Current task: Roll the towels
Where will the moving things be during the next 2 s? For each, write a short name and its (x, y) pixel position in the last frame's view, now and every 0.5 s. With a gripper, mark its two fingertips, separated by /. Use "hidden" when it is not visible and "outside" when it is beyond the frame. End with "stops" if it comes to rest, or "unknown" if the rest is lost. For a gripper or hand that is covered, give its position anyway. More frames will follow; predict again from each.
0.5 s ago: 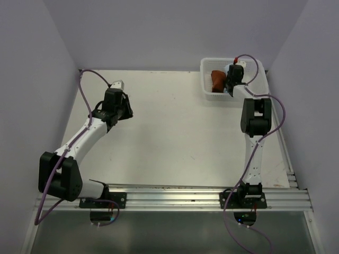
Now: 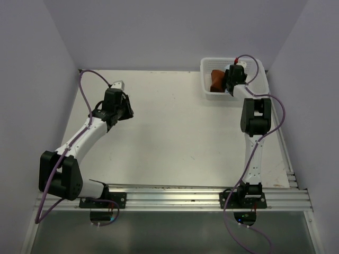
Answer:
robot's left gripper: (128, 113)/(133, 112) (129, 114)/(134, 113) (129, 112)/(134, 112) (124, 108)/(131, 107) (107, 106)/(124, 103)
robot's right gripper: (227, 84)/(237, 87) (229, 77)/(241, 80) (229, 76)/(245, 80) (212, 77)/(231, 77) (209, 101)/(227, 101)

